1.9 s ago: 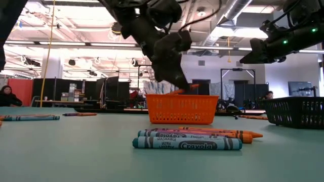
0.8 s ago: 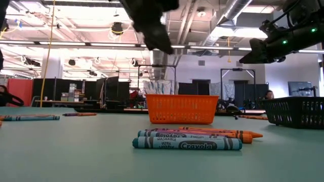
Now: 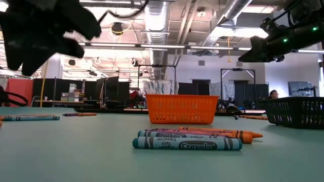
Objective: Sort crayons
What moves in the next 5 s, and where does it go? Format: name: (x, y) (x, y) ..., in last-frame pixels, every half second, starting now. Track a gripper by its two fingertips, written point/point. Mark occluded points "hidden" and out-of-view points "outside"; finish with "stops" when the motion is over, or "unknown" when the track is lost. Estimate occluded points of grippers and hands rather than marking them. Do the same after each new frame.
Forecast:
orange crayon: (1, 123) (1, 123) (1, 123) (1, 123) (10, 119) (58, 100) (106, 80) (145, 65) hidden hidden hidden
robot's left gripper: (24, 75)/(13, 70) outside outside outside outside outside (69, 110)/(68, 111) (172, 53)/(172, 53) (179, 77)/(180, 76) (180, 78)/(181, 78) (156, 46)/(156, 45)

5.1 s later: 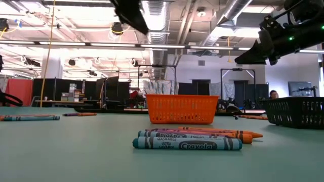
robot's left gripper: (149, 33)/(149, 32) (113, 13)/(113, 10) (95, 33)/(94, 31) (89, 61)/(88, 59) (88, 65)/(87, 63) stops
robot's right gripper: (235, 61)/(237, 62) (232, 61)/(234, 63) (247, 88)/(250, 88) (246, 113)/(250, 113) (251, 113)/(255, 112) (256, 120)/(259, 119) (254, 114)/(257, 113) (238, 113)/(241, 113) (234, 114)/(238, 114) (229, 121)/(233, 121) (228, 115)/(232, 114)

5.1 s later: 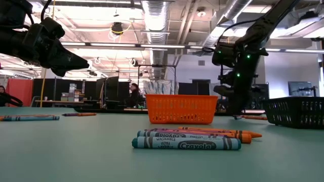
teal crayon: (237, 117) (237, 117) (231, 118) (228, 118) (226, 118) (226, 118) (226, 117) (226, 115) (219, 107) (186, 81) (180, 95)
robot's right gripper: (231, 115)/(235, 115) (238, 115)/(243, 114) (235, 117)/(240, 116) (221, 108)/(226, 108) (222, 104)/(227, 105) (222, 106)/(228, 107) (224, 121)/(230, 121) (229, 123)/(231, 123) (224, 109)/(224, 109) (187, 81)/(187, 81) (173, 97)/(173, 97)

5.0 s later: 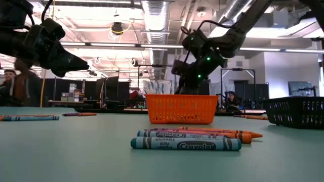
orange crayon: (221, 132) (221, 132) (221, 132) (221, 132) (221, 132) (221, 132) (221, 132) (216, 132) (210, 131) (194, 101) (175, 69)
robot's right gripper: (173, 97)/(173, 97) (175, 100)/(176, 97) (189, 84)/(189, 80) (235, 59)/(233, 62) (271, 70)/(253, 73) (282, 87)/(258, 90) outside/(303, 112) (251, 139)/(237, 136) (244, 141)/(237, 138) (208, 104)/(208, 103) (190, 73)/(190, 73)

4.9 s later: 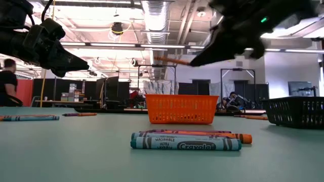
orange crayon: (176, 61) (173, 92) (175, 91) hidden hidden hidden hidden hidden hidden hidden hidden
robot's right gripper: (192, 65)/(192, 64) (186, 93)/(186, 92) (188, 91)/(188, 90) (204, 69)/(202, 68) (315, 33)/(302, 49) outside outside outside outside outside outside

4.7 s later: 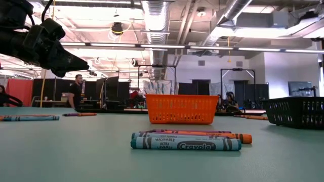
orange crayon: hidden (316, 120) (283, 93) (215, 70) hidden hidden hidden hidden hidden hidden hidden
robot's right gripper: outside outside (296, 96)/(296, 96) (190, 56)/(190, 56) (177, 74)/(177, 74) (177, 76)/(176, 75) (186, 63)/(185, 63) (318, 63)/(309, 66) outside outside outside

